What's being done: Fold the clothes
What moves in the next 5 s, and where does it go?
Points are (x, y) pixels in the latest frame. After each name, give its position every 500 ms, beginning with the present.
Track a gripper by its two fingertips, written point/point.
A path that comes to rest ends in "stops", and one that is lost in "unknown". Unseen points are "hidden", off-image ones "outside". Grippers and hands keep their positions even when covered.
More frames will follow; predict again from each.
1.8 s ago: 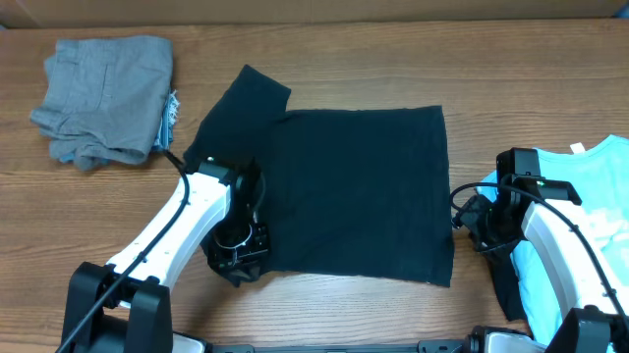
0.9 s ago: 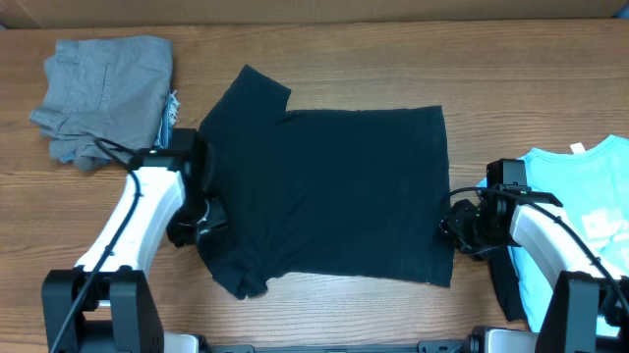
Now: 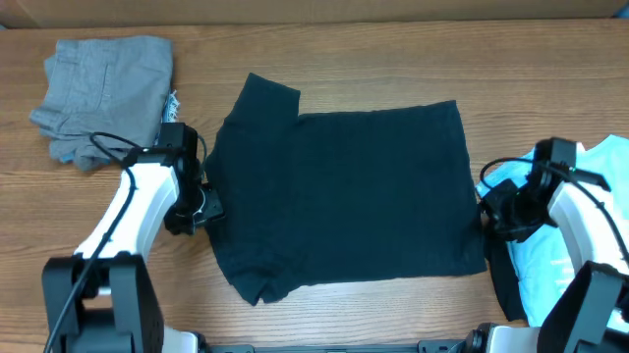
black T-shirt: (336, 192) (329, 191) (322, 189) (319, 188) (324, 184) (339, 176) (339, 176) (340, 176) (334, 171) (306, 171) (306, 171)
robot's left gripper: (197, 227)/(219, 219) (209, 200)/(210, 200) (175, 171)/(188, 166) (151, 138)/(173, 130) (152, 134)/(181, 128) (171, 156)/(202, 152) (193, 195)/(216, 189) (232, 214)/(232, 214) (211, 188)/(216, 185) (183, 172)/(196, 167) (172, 176)/(190, 170)
robot's right gripper: (480, 210)/(492, 225) (478, 187)/(495, 204) (456, 184)/(477, 200) (446, 180)/(457, 189) (450, 168)/(454, 172) (464, 153)/(470, 159) (476, 132)/(487, 142) (469, 155)/(481, 166) (470, 157)/(482, 168) (457, 177)/(471, 189) (442, 220)/(455, 232)

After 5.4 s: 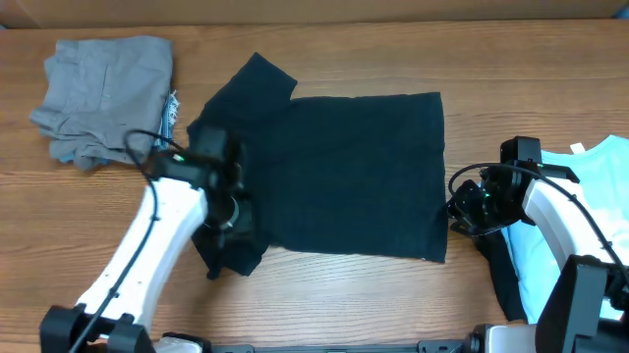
black T-shirt: (306, 171) (306, 171) (306, 172) (306, 173) (306, 174) (306, 174) (307, 173) (308, 173) (308, 173) (308, 174) (315, 184)
robot's left gripper: (231, 234)/(248, 230) (242, 272)/(267, 267) (257, 272)/(257, 272) (268, 286)/(283, 280) (230, 288)/(255, 277) (231, 304)/(244, 297) (235, 299)/(235, 299) (222, 269)/(222, 269) (226, 267)/(226, 267) (225, 266)/(225, 266) (208, 285)/(208, 285)
robot's right gripper: (439, 215)/(452, 226) (439, 214)/(451, 226) (439, 215)/(451, 227) (438, 215)/(451, 226) (438, 215)/(451, 227) (438, 215)/(452, 228) (446, 217)/(460, 230) (449, 232)/(463, 247) (438, 250)/(451, 265) (444, 262)/(444, 262) (454, 261)/(455, 261)

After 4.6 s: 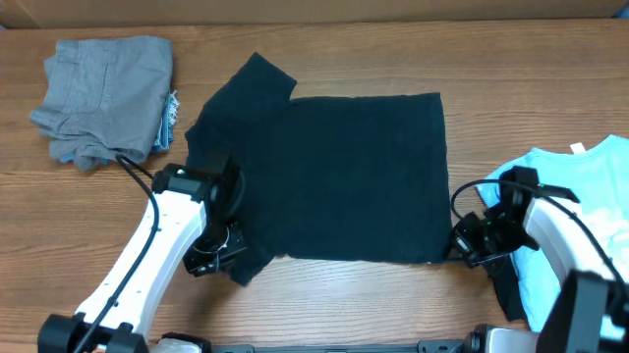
black T-shirt: (309, 175) (316, 186) (318, 175) (320, 164) stops
robot's left gripper: (223, 269)/(223, 269) (207, 282)/(208, 281) (213, 227)/(213, 227) (214, 187)/(217, 186) (217, 194)/(219, 193) (201, 195)/(227, 186) (220, 205)/(244, 202) (233, 209)/(251, 210) (228, 157)/(263, 159) (219, 204)/(251, 202) (202, 216)/(233, 206)
robot's right gripper: (447, 258)/(447, 258) (455, 254)/(455, 254) (450, 219)/(450, 219) (450, 195)/(450, 195) (453, 191)/(454, 192) (452, 181)/(463, 200) (454, 179)/(468, 196) (453, 179)/(469, 196) (455, 143)/(475, 160) (450, 192)/(474, 211) (436, 214)/(461, 239)

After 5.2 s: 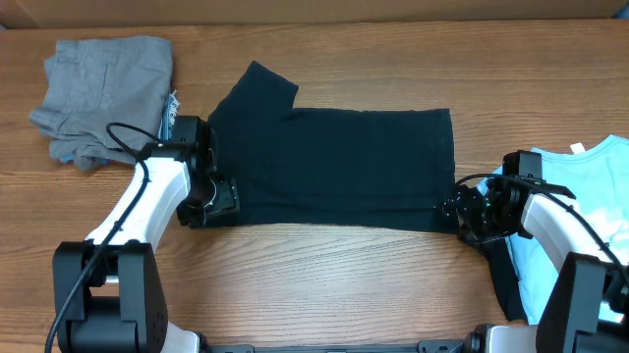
black T-shirt: (316, 163) (316, 170) (313, 182) (309, 195) (308, 198) stops
robot's left gripper: (204, 218)/(234, 208) (214, 230)/(227, 225) (220, 234)/(220, 234) (190, 269)/(207, 261) (177, 244)/(211, 230) (199, 124)/(241, 121) (221, 105)/(253, 106) (232, 103)/(258, 102) (247, 106)/(247, 106) (238, 91)/(238, 91) (235, 102)/(235, 102)
robot's right gripper: (436, 210)/(460, 235) (441, 205)/(455, 222) (450, 233)/(451, 234) (456, 246)/(468, 259) (466, 177)/(487, 195) (471, 140)/(491, 159) (466, 143)/(486, 162) (465, 149)/(484, 168) (467, 148)/(487, 167) (470, 124)/(489, 142) (440, 141)/(459, 154)

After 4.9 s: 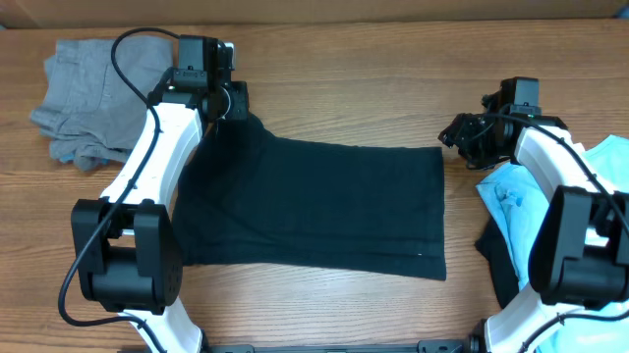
black T-shirt: (305, 201) (304, 201) (303, 201) (304, 204) (304, 218) (304, 226) stops
robot's left gripper: (235, 100)/(235, 100) (233, 103)/(233, 103) (229, 101)/(229, 101) (222, 134)/(222, 134) (198, 174)/(199, 174) (179, 199)/(180, 199) (187, 215)/(189, 215) (177, 219)/(189, 217) (175, 188)/(192, 184) (159, 169)/(181, 164) (162, 169)/(184, 163)
robot's right gripper: (441, 139)/(461, 152) (429, 145)/(446, 154) (436, 154)/(436, 154) (444, 153)/(444, 153) (449, 183)/(449, 183) (450, 204)/(451, 204) (450, 209)/(453, 211) (445, 206)/(465, 215) (429, 202)/(459, 217) (424, 226)/(444, 236) (423, 233)/(437, 241)

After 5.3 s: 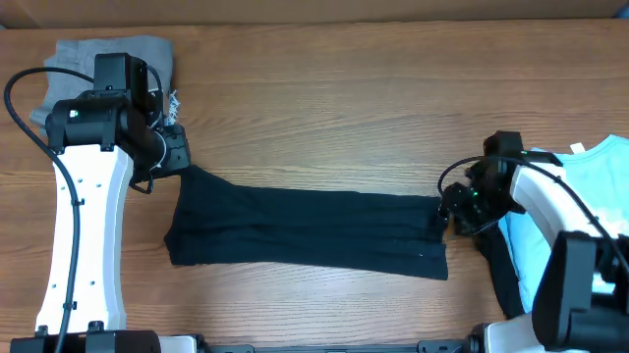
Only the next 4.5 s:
robot's right gripper: (432, 221)/(454, 233) (442, 205)/(460, 215) (445, 213)/(454, 219) (446, 218)/(450, 221) (439, 207)/(456, 217) (444, 224)/(444, 224) (437, 234)/(451, 243) (432, 246)/(445, 254) (432, 230)/(432, 230) (431, 211)/(444, 220)

